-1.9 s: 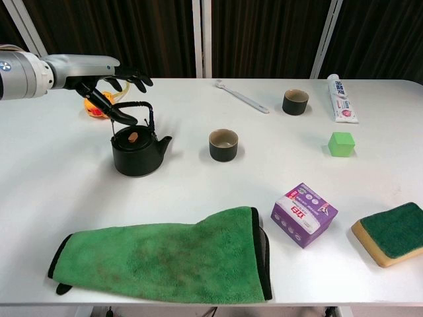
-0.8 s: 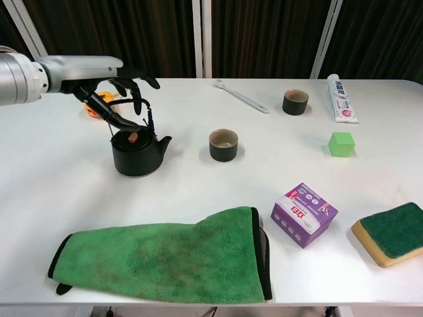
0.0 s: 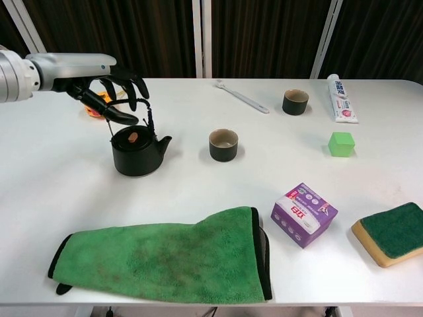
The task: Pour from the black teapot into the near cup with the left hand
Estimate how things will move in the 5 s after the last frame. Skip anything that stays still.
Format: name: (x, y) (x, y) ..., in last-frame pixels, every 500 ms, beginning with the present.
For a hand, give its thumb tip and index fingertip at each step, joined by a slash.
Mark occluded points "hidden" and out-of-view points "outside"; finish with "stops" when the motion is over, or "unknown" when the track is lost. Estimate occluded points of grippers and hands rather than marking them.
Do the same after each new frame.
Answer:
black teapot: (138, 147) (138, 147) (138, 147) (138, 147) (138, 147) (137, 148) (136, 150) (133, 154) (128, 134) (122, 109) (112, 91)
five-fingered robot hand: (137, 122)/(147, 97) (144, 120)/(144, 108) (147, 126)/(140, 120) (149, 133)/(140, 127) (150, 136)/(137, 130) (148, 139)/(133, 134) (147, 139)/(127, 135) (146, 134)/(120, 132) (153, 93)/(119, 97) (151, 63)/(114, 70) (140, 41)/(102, 52)

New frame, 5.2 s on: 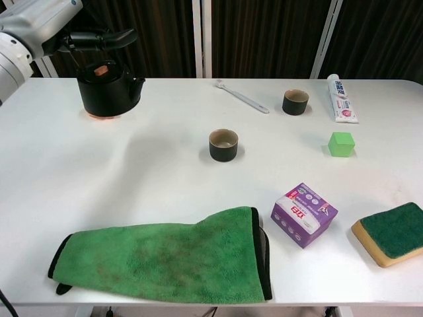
black teapot: (108, 86) (108, 88) (110, 89) (112, 89) (110, 87) (102, 88) (117, 94) (151, 103) (176, 109) (184, 111) (190, 110)
five-fingered robot hand: (136, 33)/(98, 46) (132, 40)/(94, 45) (133, 64)/(89, 47) (133, 58)/(89, 46) (128, 54)/(87, 46) (128, 60)/(87, 48) (146, 71)/(106, 57) (182, 85)/(147, 69) (209, 93)/(176, 77) (217, 96)/(186, 79) (222, 98)/(192, 80)

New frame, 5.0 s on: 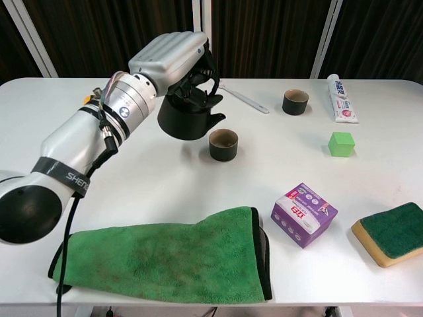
black teapot: (190, 110) (194, 104) (195, 102) (195, 101) (193, 99) (191, 98) (190, 97) (190, 96) stops
five-fingered robot hand: (222, 98)/(192, 80) (228, 93)/(199, 76) (229, 94)/(201, 77) (229, 94)/(202, 76) (229, 93)/(201, 76) (227, 93)/(201, 76) (225, 93)/(200, 76) stops

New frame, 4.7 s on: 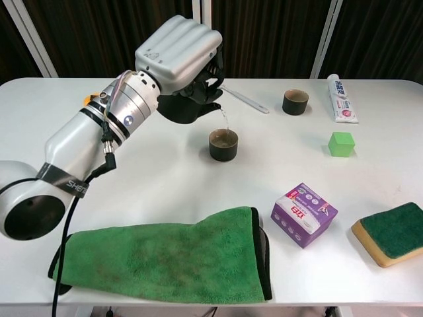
black teapot: (187, 94) (187, 94) (187, 94) (187, 96) (184, 90) (165, 90) (123, 102) (93, 117) (89, 132) (93, 142) (94, 145)
five-fingered robot hand: (222, 91)/(198, 74) (222, 91)/(198, 74) (223, 92)/(198, 75) (222, 90)/(194, 73) (215, 75)/(185, 59) (192, 68)/(159, 55) (144, 77)/(107, 67) (110, 93)/(74, 85) (106, 111)/(71, 103) (109, 124)/(74, 114) (111, 130)/(75, 118)

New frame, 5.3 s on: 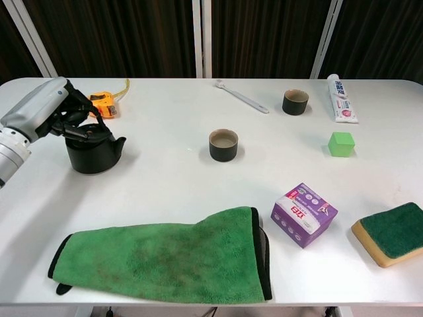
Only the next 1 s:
five-fingered robot hand: (111, 133)/(75, 119) (115, 132)/(79, 121) (115, 126)/(104, 97)

